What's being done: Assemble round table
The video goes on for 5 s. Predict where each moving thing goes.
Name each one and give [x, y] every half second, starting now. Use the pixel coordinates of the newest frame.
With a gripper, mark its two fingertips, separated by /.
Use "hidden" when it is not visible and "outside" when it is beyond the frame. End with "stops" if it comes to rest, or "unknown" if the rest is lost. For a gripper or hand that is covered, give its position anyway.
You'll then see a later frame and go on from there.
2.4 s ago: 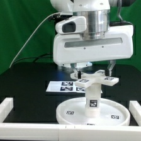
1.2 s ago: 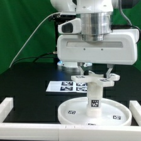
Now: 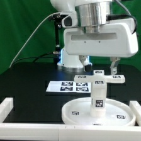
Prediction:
gripper: [90, 71]/[111, 73] [91, 71]/[117, 71] [94, 74]/[116, 70] [90, 77]/[110, 73] [89, 81]/[108, 77] [90, 82]/[106, 79] [91, 81]/[108, 80] [92, 81]/[107, 82] [92, 80]/[107, 83] [86, 74]/[110, 74] [89, 75]/[113, 72]

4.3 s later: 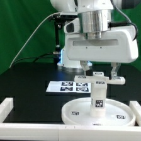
gripper: [90, 76]/[111, 77] [90, 75]/[114, 72] [90, 75]/[110, 72] [92, 79]/[107, 74] [92, 84]/[106, 79] [93, 83]/[105, 80] [91, 81]/[108, 82] [94, 80]/[108, 83] [92, 76]/[114, 79] [90, 74]/[114, 72] [92, 76]/[112, 72]

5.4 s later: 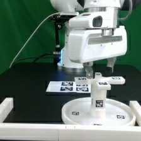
gripper: [93, 77]/[107, 73] [93, 84]/[107, 79] [93, 83]/[106, 80] [92, 83]/[107, 81] [91, 82]/[108, 83] [93, 81]/[106, 84] [92, 79]/[109, 82] [88, 76]/[112, 76] [90, 77]/[115, 75] [95, 78]/[111, 74] [95, 80]/[106, 75]

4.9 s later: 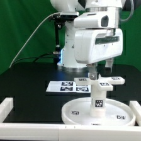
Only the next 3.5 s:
gripper: [96, 79]/[106, 74] [94, 83]/[105, 77] [95, 82]/[104, 79] [92, 81]/[106, 80] [91, 80]/[108, 81] [91, 79]/[106, 81] [95, 79]/[105, 81] [99, 78]/[102, 82]

